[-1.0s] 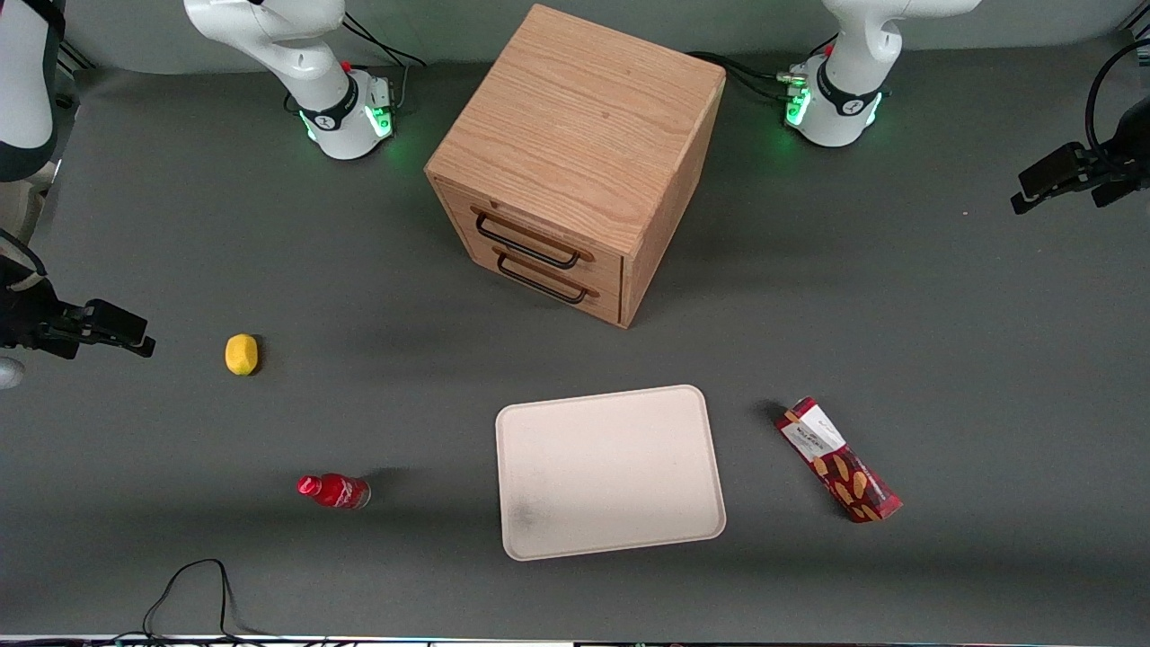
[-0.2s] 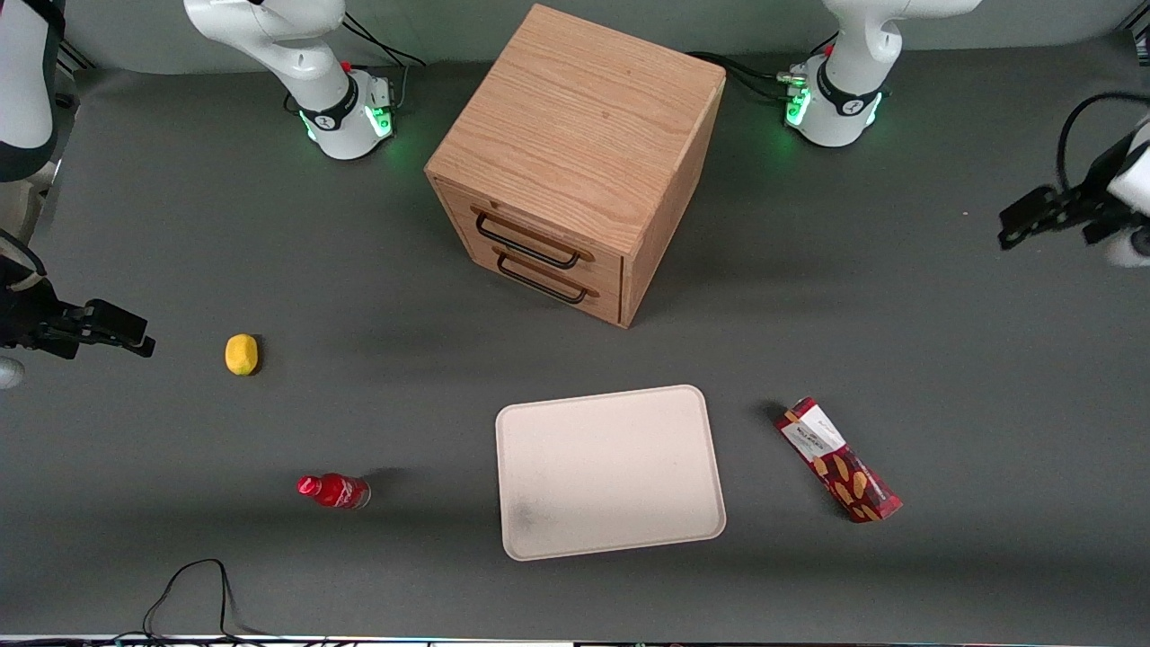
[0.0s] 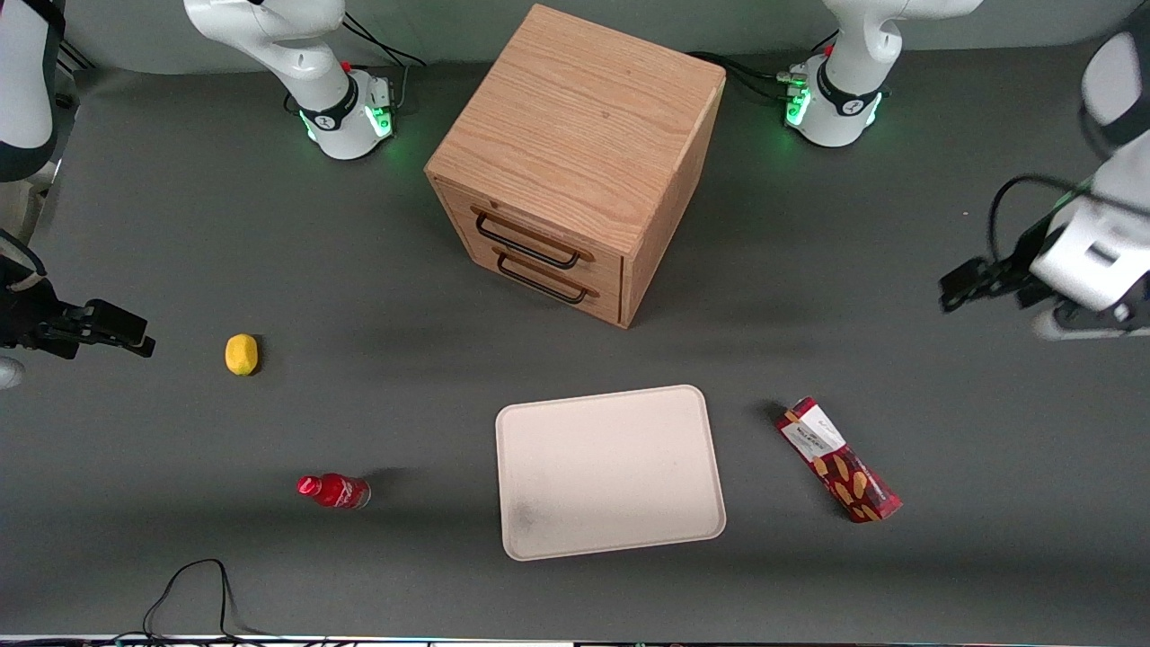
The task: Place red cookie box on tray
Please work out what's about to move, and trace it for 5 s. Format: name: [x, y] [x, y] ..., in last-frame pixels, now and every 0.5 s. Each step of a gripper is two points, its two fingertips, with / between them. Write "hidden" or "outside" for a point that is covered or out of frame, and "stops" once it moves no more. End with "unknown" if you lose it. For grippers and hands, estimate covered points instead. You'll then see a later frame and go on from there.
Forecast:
red cookie box: [837, 460] [837, 460] [842, 460] [851, 460] [861, 460] [854, 449] [736, 448] [697, 459] [691, 454] stops
gripper: [947, 306]/[1018, 301] [855, 429]/[899, 398] [818, 460]/[848, 425] [832, 458]/[842, 445] [850, 455]/[852, 453] [852, 440]/[855, 439] [727, 442]/[730, 442] [695, 455]/[698, 455] [686, 449]/[695, 448] [663, 451]/[709, 447] [719, 445]/[778, 434]

